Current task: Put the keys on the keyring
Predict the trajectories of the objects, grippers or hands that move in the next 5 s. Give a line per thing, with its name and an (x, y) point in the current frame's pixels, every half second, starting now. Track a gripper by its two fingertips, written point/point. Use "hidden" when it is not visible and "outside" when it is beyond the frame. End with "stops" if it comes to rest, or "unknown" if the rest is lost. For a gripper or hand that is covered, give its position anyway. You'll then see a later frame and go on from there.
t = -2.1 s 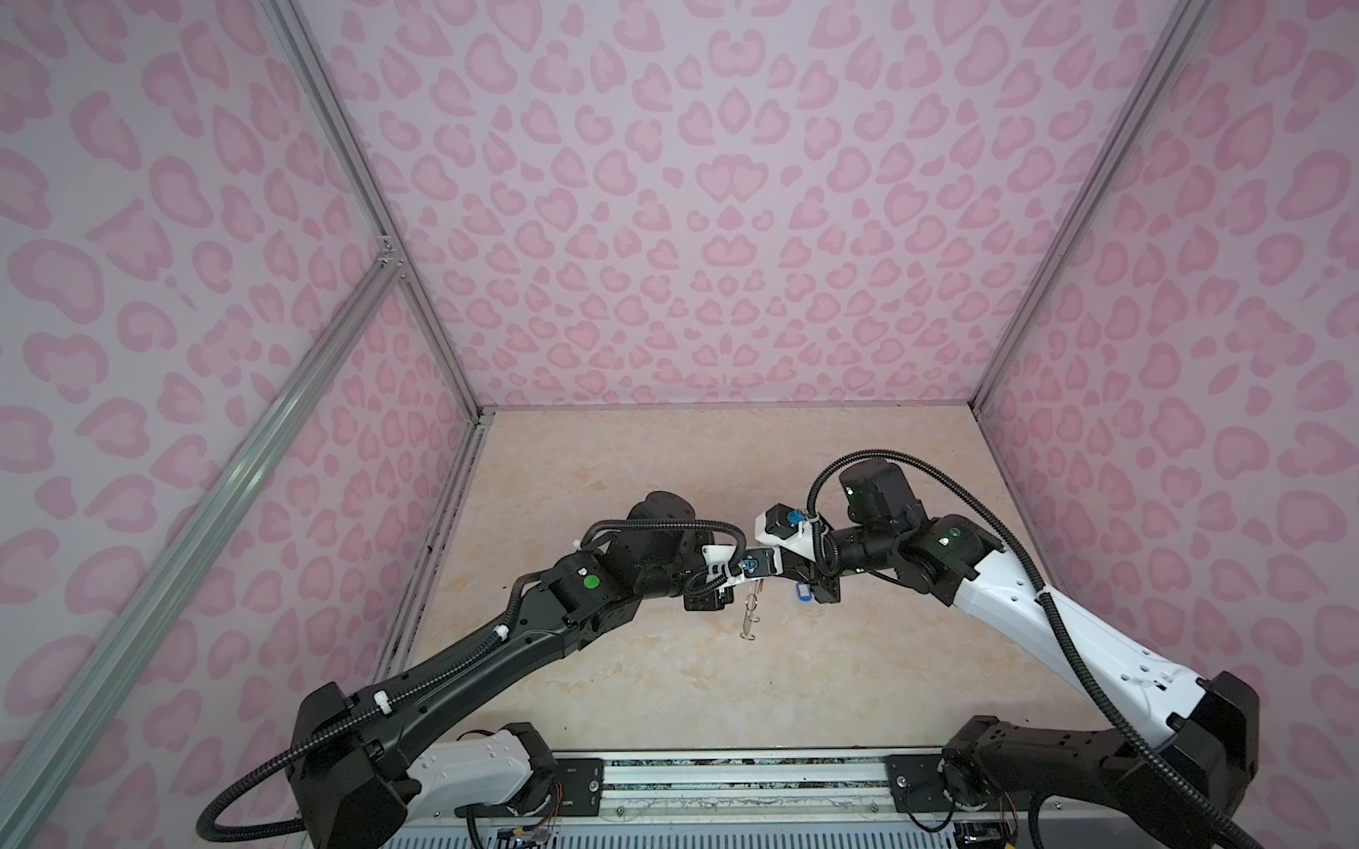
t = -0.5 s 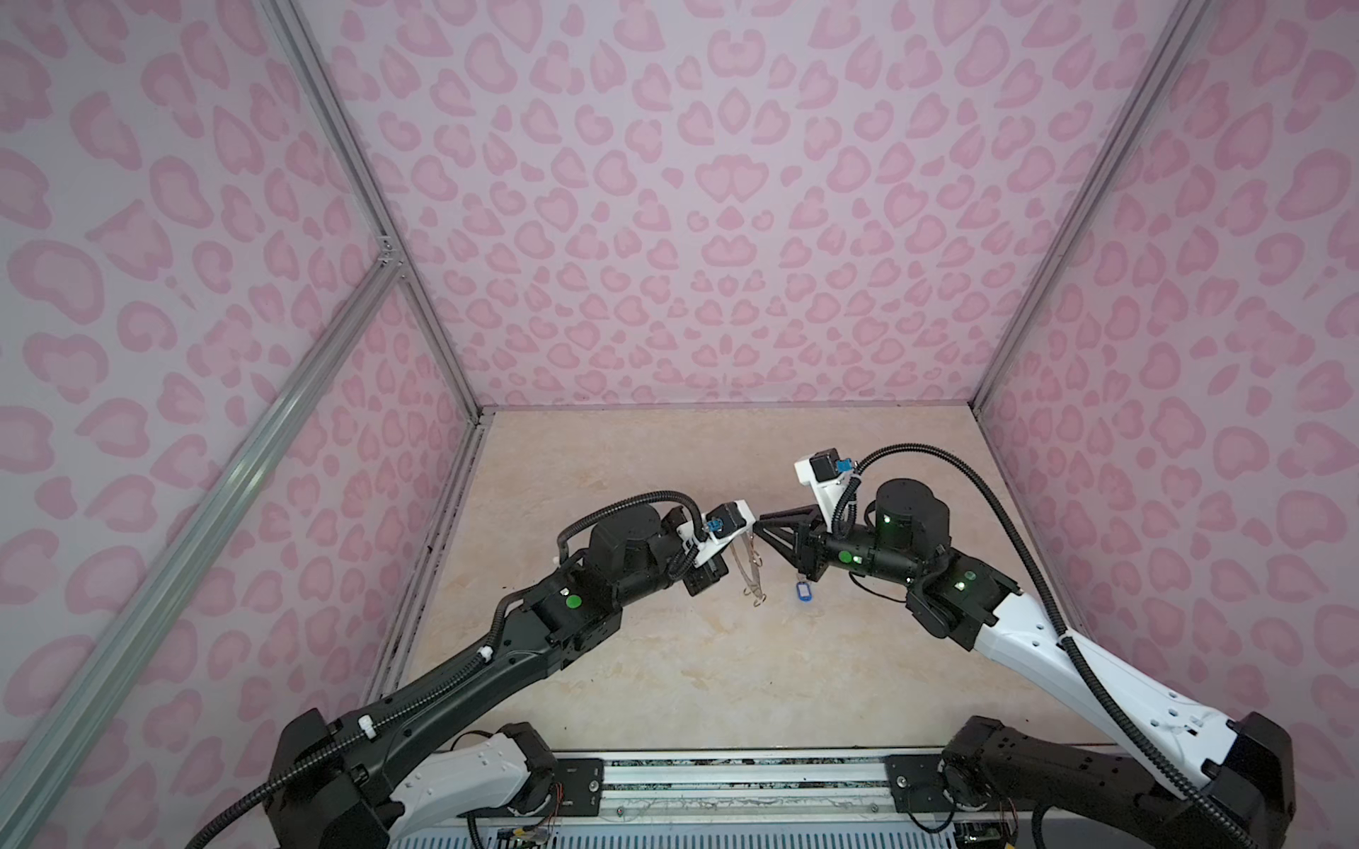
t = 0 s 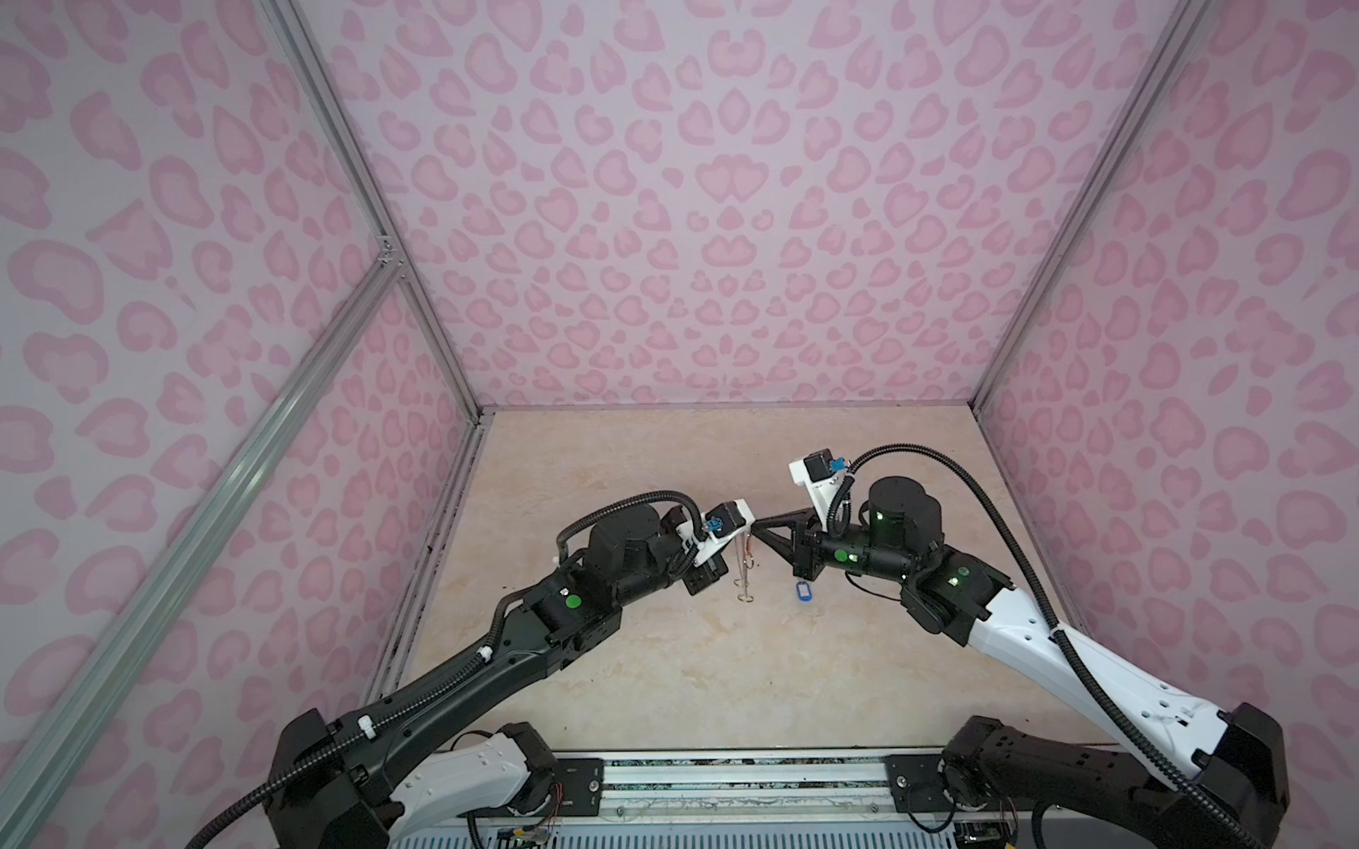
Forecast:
large flat metal keyring: (745, 556) (743, 554) (745, 552) (749, 544) (754, 539) (757, 557) (756, 565) (760, 569) (759, 575) stops
robot's left gripper: (744, 525)/(744, 525) (743, 524)/(744, 525) (748, 518)/(748, 518) (751, 506)/(751, 507) (756, 515)/(756, 515) (762, 522)/(762, 523) (763, 527)/(763, 528) (759, 508)/(764, 528) (766, 537)/(767, 551) (764, 547)/(764, 552) (752, 543)/(752, 544)
robot's right gripper: (752, 527)/(753, 526) (754, 527)/(754, 526) (754, 524)/(754, 524) (770, 530)/(776, 521) (775, 524)/(781, 506) (767, 531)/(769, 520) (766, 529)/(766, 529) (770, 541)/(770, 540) (771, 556)/(771, 556) (769, 559)/(769, 558) (777, 555)/(783, 537)

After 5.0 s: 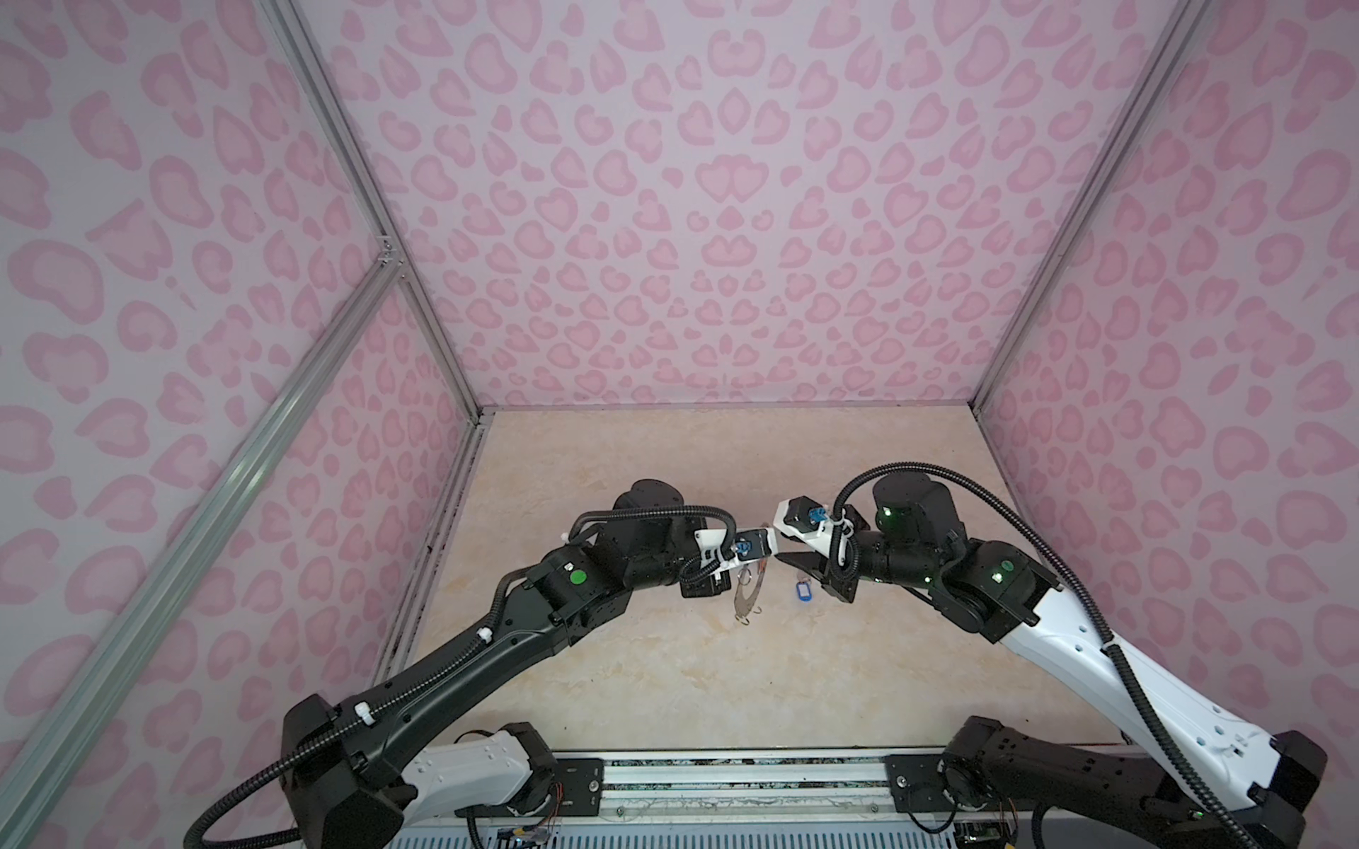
large flat metal keyring: (750, 575) (744, 547) (746, 531) (755, 533) (747, 533) (744, 534) (744, 540) (745, 546) (751, 543) (755, 553) (754, 556)
key with red tag: (760, 571) (763, 539) (767, 522) (769, 526) (762, 524) (756, 521) (756, 522) (760, 528) (765, 536) stops
robot's left gripper: (752, 543)/(752, 544) (748, 515)/(748, 516) (749, 504)/(750, 505) (749, 505)/(750, 505) (750, 505)/(751, 506) (750, 504)/(751, 504) (749, 499)/(749, 500) (750, 497)/(750, 498) (750, 503)/(751, 504) (758, 516)/(758, 517) (761, 519)/(761, 520)
robot's right gripper: (777, 555)/(783, 537) (768, 554)/(777, 540) (768, 535)/(781, 519) (789, 538)/(802, 519) (766, 523)/(780, 507) (750, 518)/(762, 504) (754, 511)/(755, 510) (746, 517)/(748, 514) (790, 536)/(797, 523) (773, 528)/(778, 517) (768, 531)/(772, 520)

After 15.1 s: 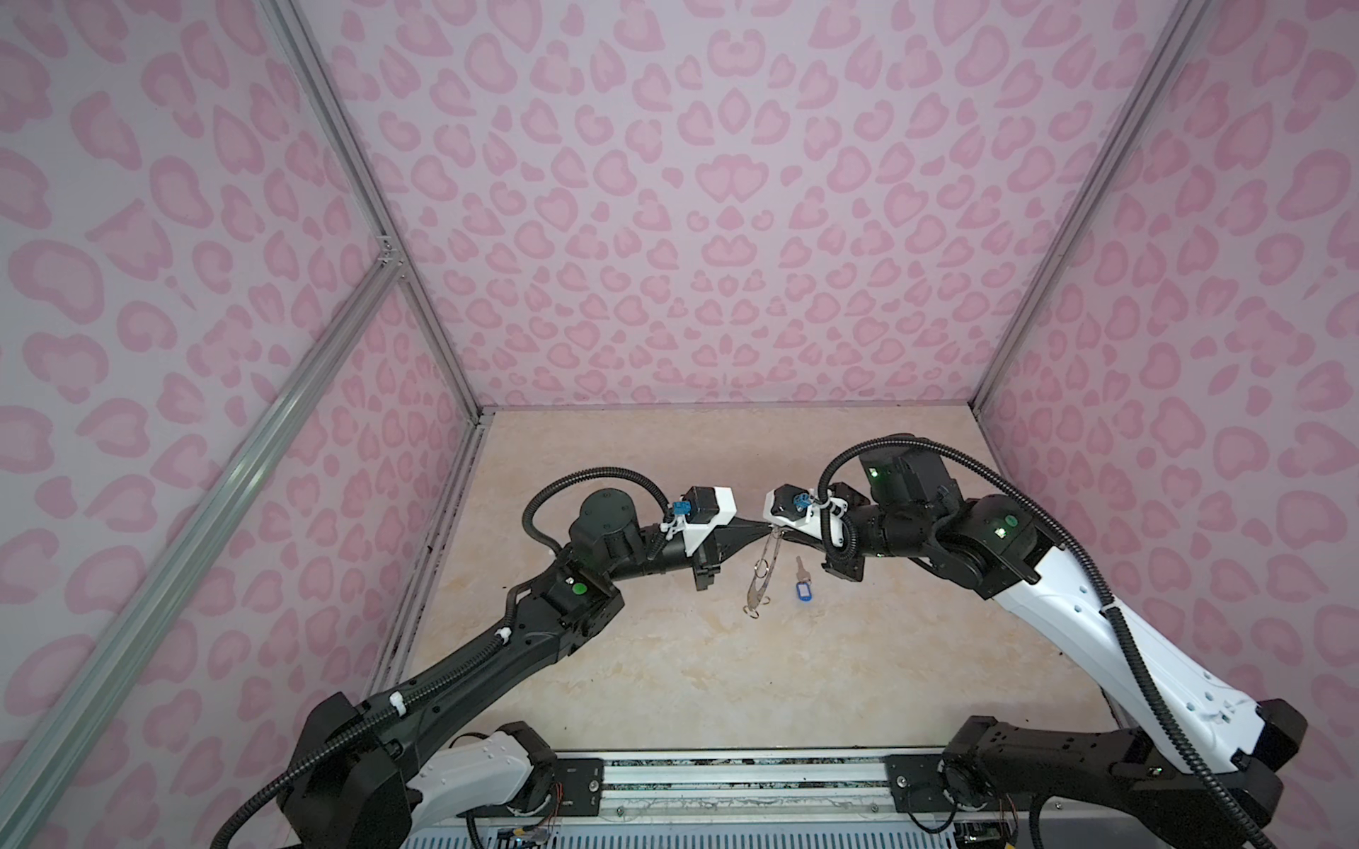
large flat metal keyring: (762, 567) (764, 566) (766, 565) (767, 562) (765, 562) (765, 562) (766, 561) (737, 555) (663, 541) (709, 550) (730, 558)
key with red tag: (775, 543) (776, 538) (777, 532) (776, 534) (777, 534) (776, 531) (776, 528) (754, 526) (701, 526) (758, 545) (779, 543)
robot's left gripper: (770, 527)/(770, 528) (770, 529)/(771, 530) (771, 529)/(771, 530) (770, 527)/(771, 528) (771, 527)/(771, 528) (773, 525)/(773, 526) (776, 518)/(777, 522) (679, 482)/(697, 501) (619, 478)/(643, 489) (620, 485)/(644, 494) (636, 492)/(658, 500)
robot's right gripper: (783, 535)/(784, 533) (783, 530)/(783, 529) (783, 529)/(784, 528) (787, 536)/(787, 535) (784, 535)/(784, 534) (780, 519)/(781, 518) (785, 515)/(786, 514) (759, 536)/(760, 535) (698, 529)/(698, 528) (754, 549)/(754, 549) (781, 550)/(781, 549)

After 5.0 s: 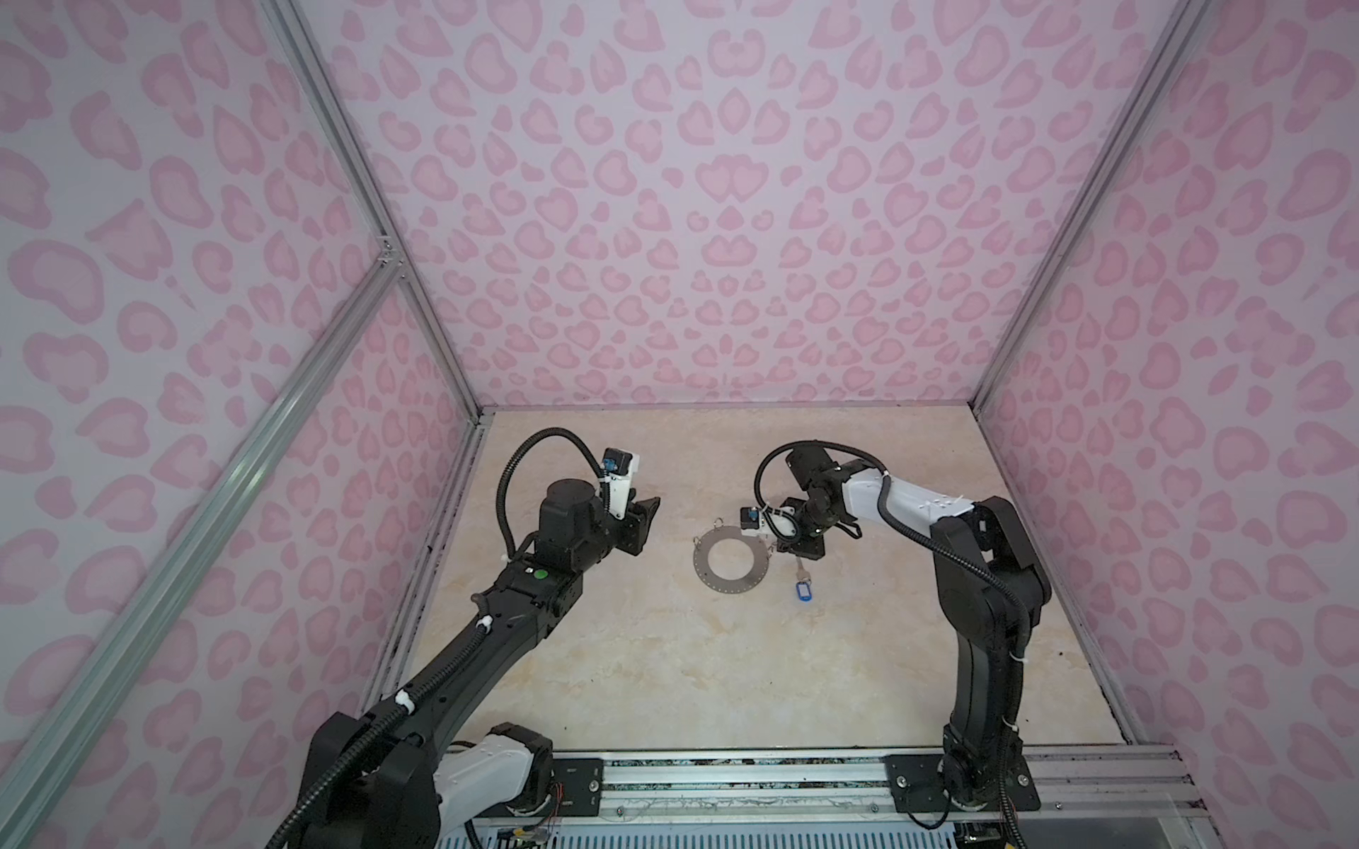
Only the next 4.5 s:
robot's left gripper: (636, 492)/(658, 500) (646, 489)/(669, 498) (646, 490)/(673, 498) (637, 512)/(664, 509) (618, 528)/(641, 519) (625, 530)/(646, 524) stops
robot's right gripper: (781, 550)/(781, 549) (795, 540)/(795, 532) (814, 514)/(820, 497) (739, 519)/(746, 510) (697, 530)/(703, 523) (703, 541)/(709, 534) (703, 547)/(708, 541) (700, 551)/(703, 548) stops

